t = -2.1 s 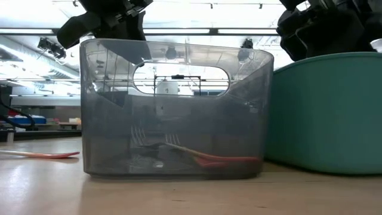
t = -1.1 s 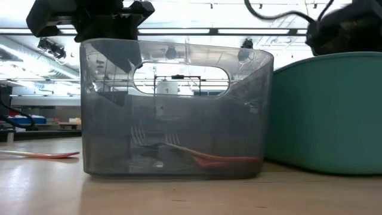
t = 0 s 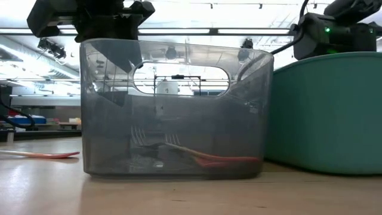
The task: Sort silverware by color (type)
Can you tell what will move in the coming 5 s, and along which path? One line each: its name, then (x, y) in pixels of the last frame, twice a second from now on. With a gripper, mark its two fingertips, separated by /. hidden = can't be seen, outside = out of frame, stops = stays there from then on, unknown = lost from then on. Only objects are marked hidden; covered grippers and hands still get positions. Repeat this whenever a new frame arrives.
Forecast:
red-handled fork: hidden hidden hidden hidden hidden (260, 52) (255, 49) (244, 45) (214, 36) (189, 31) (179, 36)
robot's left gripper: (141, 67)/(132, 71) (141, 67)/(132, 71) (131, 71)/(122, 75) (112, 64)/(99, 66) (79, 53)/(59, 54) (59, 56)/(38, 56) (57, 33)/(33, 30) (62, 29)/(39, 27) (63, 29)/(39, 28) (69, 50)/(49, 52) (68, 30)/(50, 27)
robot's right gripper: (349, 151)/(357, 151) (344, 150)/(344, 150) (320, 133)/(321, 133) (286, 97)/(286, 97) (267, 68)/(267, 68) (249, 45)/(249, 46) (241, 45)/(241, 46) (233, 32)/(233, 33) (200, 20)/(200, 21) (172, 24)/(172, 25) (166, 30)/(166, 31)

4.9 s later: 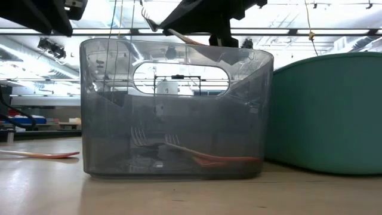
translucent gray plastic bin: (175, 109) (175, 109) (175, 109) (176, 109) (179, 109) (182, 109) stops
red-handled fork: (180, 36) (178, 34) (164, 45) (175, 67) (200, 92) (200, 111) (200, 148) stops
robot's left gripper: (69, 32)/(50, 30) (69, 27)/(51, 24) (70, 24)/(52, 20) (71, 23)/(52, 19) (71, 22)/(53, 17) (70, 22)/(51, 17) (69, 22)/(50, 16) (69, 22)/(50, 16) (69, 23)/(50, 18) stops
robot's right gripper: (166, 30)/(166, 31) (164, 24)/(164, 25) (151, 32)/(151, 33) (155, 49)/(155, 50) (179, 83)/(179, 84) (179, 85)/(180, 85) (179, 84)/(184, 93) (177, 84)/(184, 94) (177, 67)/(183, 80) (194, 30)/(198, 42) (239, 24)/(243, 34)

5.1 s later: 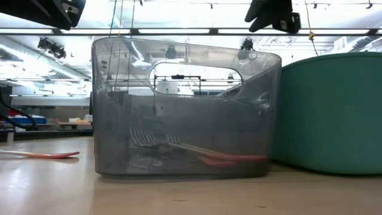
robot's left gripper: (68, 25)/(50, 19) (68, 25)/(50, 19) (68, 25)/(50, 19) (68, 24)/(50, 19) (79, 27)/(63, 24) (91, 24)/(76, 23) (98, 10)/(83, 9) (109, 18)/(97, 18) stops
robot's right gripper: (247, 23)/(250, 32) (270, 22)/(273, 31) (307, 18)/(309, 27) (348, 33)/(350, 41) outside outside outside outside outside outside outside

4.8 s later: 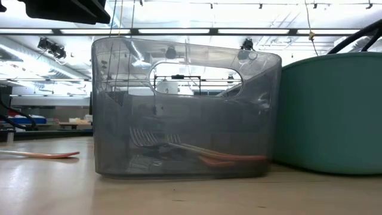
robot's right gripper: outside outside outside outside outside outside (379, 140)/outside outside outside outside (370, 125)/(371, 125)

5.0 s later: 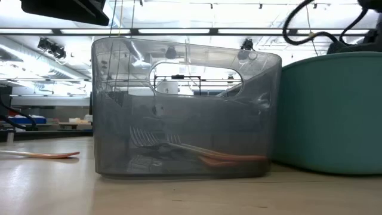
robot's left gripper: (107, 21)/(96, 19) (94, 33)/(82, 27) (66, 24)/(45, 12) (68, 17)/(47, 4) (69, 19)/(49, 7) (69, 20)/(48, 8) (38, 55)/(15, 43) (16, 113)/outside (14, 103)/outside outside outside
robot's right gripper: (370, 125)/(371, 125) (308, 90)/(309, 90) (256, 68)/(256, 68) (219, 68)/(220, 68) (206, 90)/(206, 90) (205, 109)/(206, 109) (204, 96)/(207, 97) (207, 49)/(209, 52) (196, 39)/(199, 41) (196, 37)/(200, 40) (197, 42)/(201, 45)

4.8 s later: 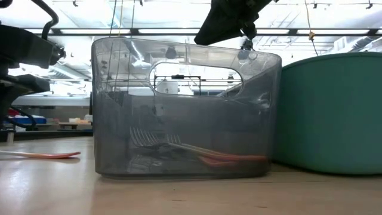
translucent gray plastic bin: (184, 109) (184, 109) (184, 109) (184, 109) (184, 109) (184, 109) (184, 109) (183, 109) (180, 110) (177, 110) (175, 110)
red-handled fork: (200, 149) (200, 149) (200, 149) (200, 149) (200, 149) (200, 149) (200, 149) (198, 149) (196, 148) (192, 148) (191, 148)
red-handled fork: (23, 154) (20, 154) (19, 154) (31, 119) (69, 82) (118, 60) (154, 44) (178, 62) (194, 96) (191, 131) (190, 145)
robot's left gripper: outside outside outside outside (76, 82)/(75, 82) (119, 59)/(118, 60) (145, 50)/(144, 50) (177, 79)/(176, 80) (179, 97)/(179, 98) (177, 105)/(167, 110) (168, 86)/(160, 89)
robot's right gripper: (197, 42)/(201, 45) (197, 43)/(201, 45) (197, 43)/(201, 45) (198, 44)/(202, 46) (205, 40)/(208, 44) (209, 31)/(213, 35) (222, 34)/(226, 38) (228, 37)/(231, 40) (231, 35)/(235, 39) (231, 34)/(235, 38) (251, 55)/(256, 59)

